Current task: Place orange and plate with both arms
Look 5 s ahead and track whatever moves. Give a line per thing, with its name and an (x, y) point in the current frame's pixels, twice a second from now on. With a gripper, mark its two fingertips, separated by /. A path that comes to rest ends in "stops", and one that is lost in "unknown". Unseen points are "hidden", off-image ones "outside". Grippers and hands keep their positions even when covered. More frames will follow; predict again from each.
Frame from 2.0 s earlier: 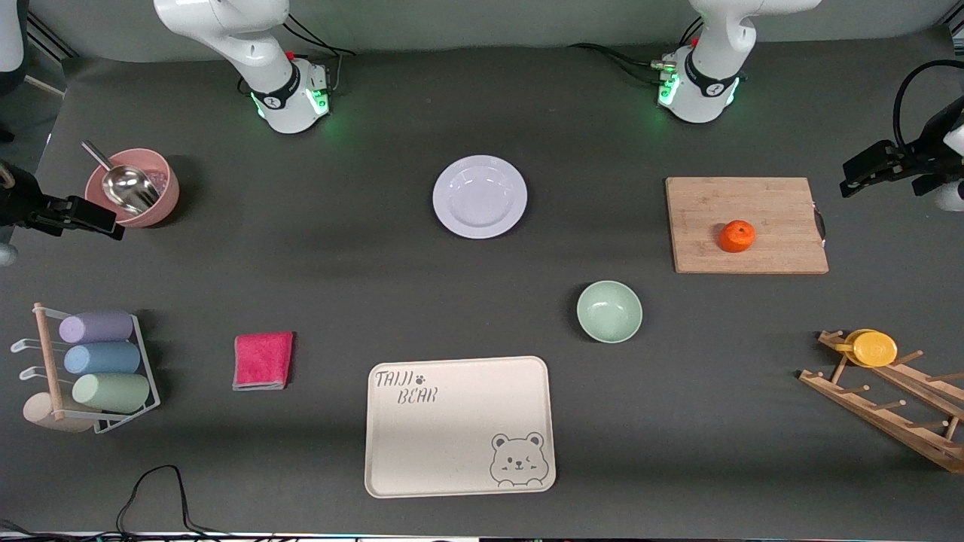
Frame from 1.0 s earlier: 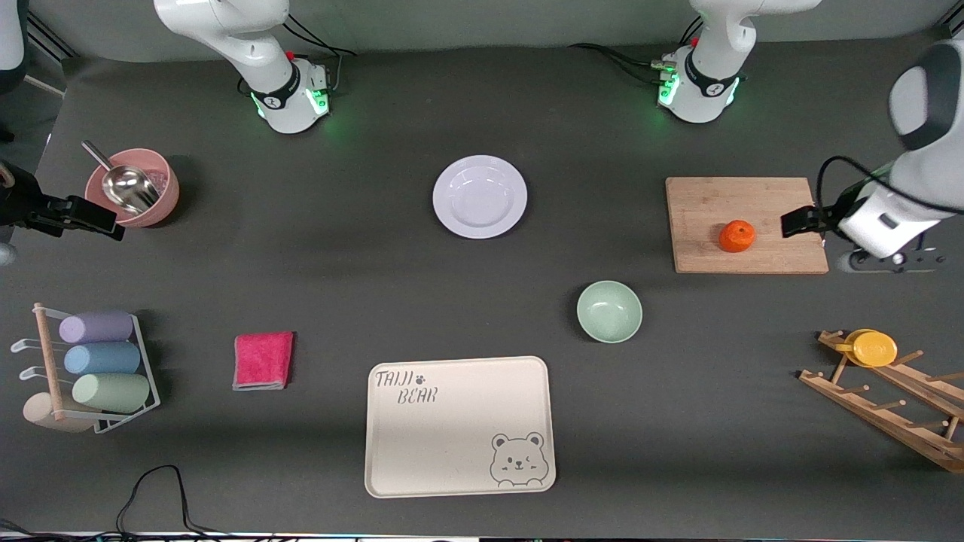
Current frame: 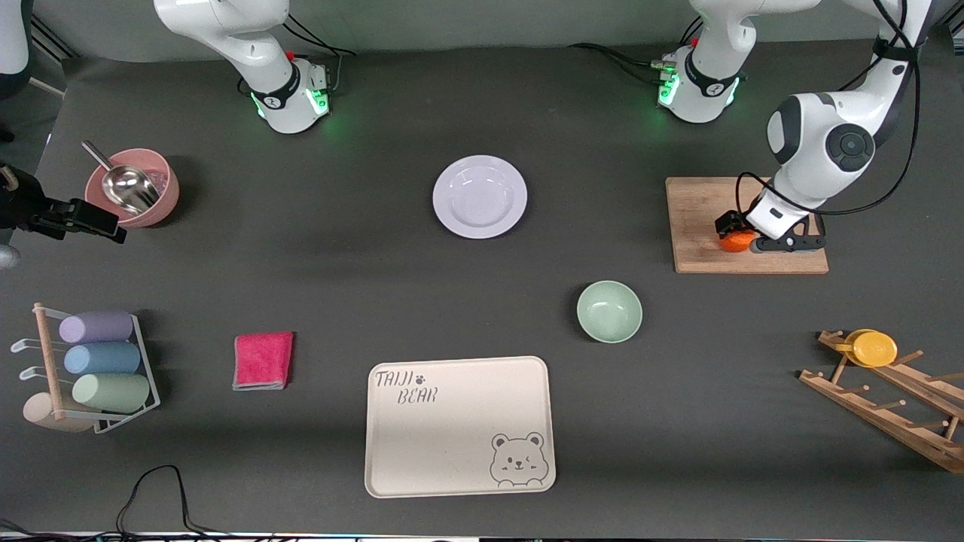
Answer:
orange: (737, 236) (737, 236) (737, 236) (737, 236) (742, 224) (694, 177) (548, 139) (494, 164) (479, 183) (477, 195) (479, 199)
robot's left gripper: (723, 236)/(763, 234) (719, 238)/(757, 236) (723, 239)/(751, 238) (723, 238)/(751, 236) (728, 227)/(758, 226) (676, 177)/(710, 177) (529, 138)/(563, 134) (478, 163)/(508, 158) (464, 184)/(490, 178) (462, 196)/(488, 188) (464, 202)/(492, 194)
robot's right gripper: (66, 234)/(121, 238) (66, 234)/(121, 238) (67, 234)/(122, 238) (69, 227)/(124, 230) (81, 215)/(133, 217) (87, 215)/(139, 217) (92, 215)/(144, 217) (94, 213)/(146, 214) (128, 177)/(178, 177) (211, 136)/(257, 134) (239, 136)/(277, 134)

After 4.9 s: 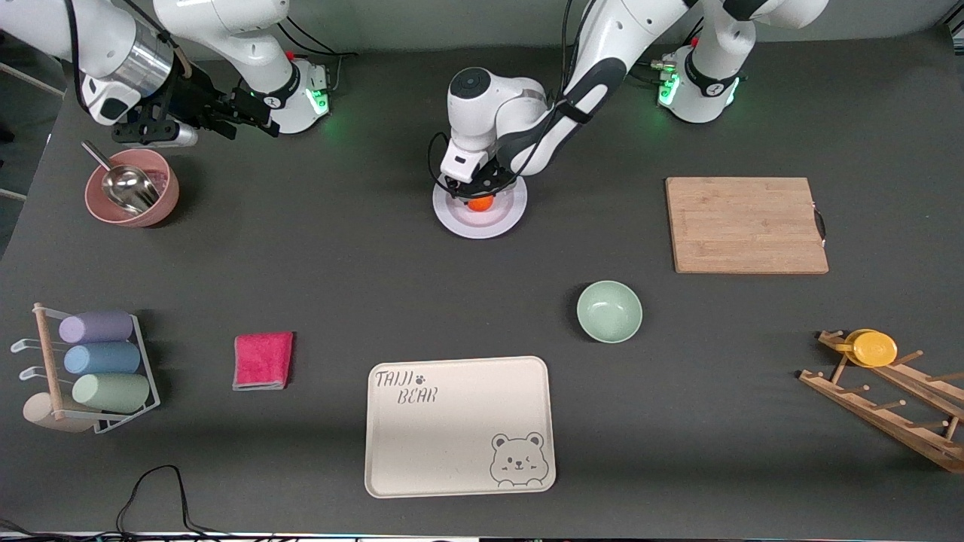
robot's left gripper: (465, 201)/(490, 193) (468, 218)/(504, 208) (501, 231)/(543, 221) (587, 239)/(638, 229) (741, 234)/(802, 228) (844, 214)/(908, 207) (882, 190)/(948, 181) (888, 193)/(957, 189) (893, 198)/(961, 195) (892, 205)/(959, 201) (890, 209)/(958, 205)
robot's right gripper: (236, 134)/(277, 132) (260, 153)/(289, 147) (306, 168)/(324, 156) (340, 189)/(350, 174) (370, 203)/(378, 186) (379, 201)/(385, 188) (390, 202)/(393, 192) (398, 202)/(401, 194) (420, 202)/(422, 194) (443, 204)/(447, 196) (449, 201)/(450, 200)

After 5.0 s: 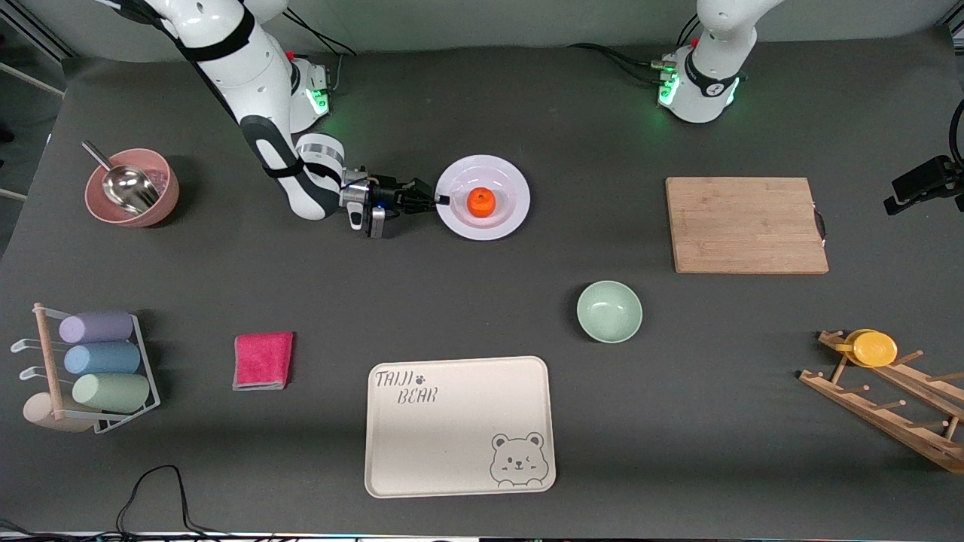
orange: (480, 202) (478, 215) (459, 230) (451, 296) (450, 370) (454, 423) (464, 413) stops
lavender plate: (482, 197) (479, 210) (462, 225) (454, 291) (453, 365) (457, 417) (467, 408) stops
robot's left gripper: (890, 209)/(958, 205) (889, 210)/(956, 207) (885, 215)/(950, 208) (880, 216)/(944, 208) (875, 213)/(939, 206) (874, 212)/(939, 205) (869, 213)/(934, 205) (862, 211)/(927, 205) (858, 211)/(924, 206) (859, 211)/(925, 206) (865, 212)/(933, 206)
robot's right gripper: (449, 201)/(450, 201) (444, 213)/(444, 213) (423, 226)/(423, 225) (414, 293)/(414, 292) (414, 385)/(414, 384) (415, 415)/(415, 415) (427, 407)/(428, 407) (427, 407)/(427, 406) (424, 408)/(427, 406) (415, 407)/(421, 406) (389, 413)/(397, 410)

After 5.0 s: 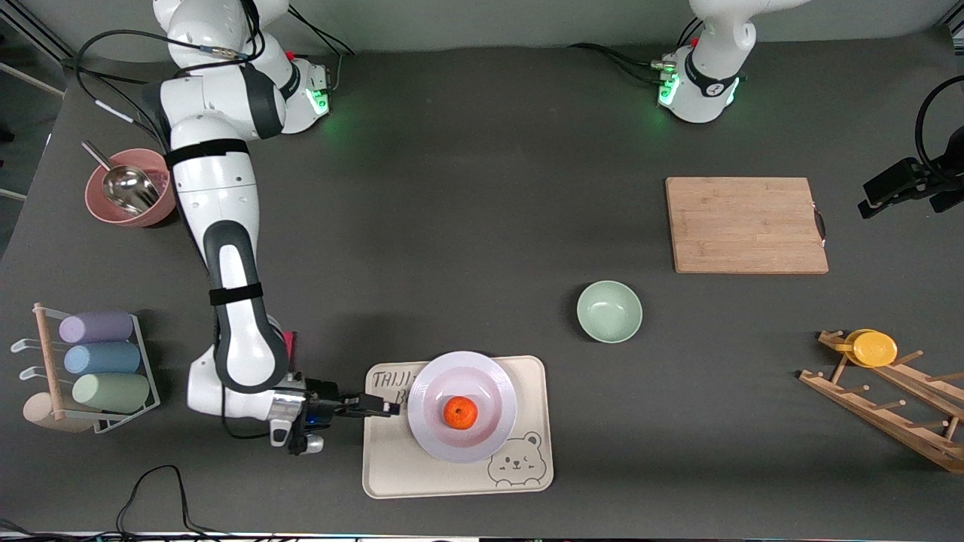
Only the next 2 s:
robot's right gripper: (392, 412)/(400, 410) (299, 398)/(324, 390) (145, 340)/(191, 327) (59, 256)/(115, 249) (69, 235)/(126, 231)

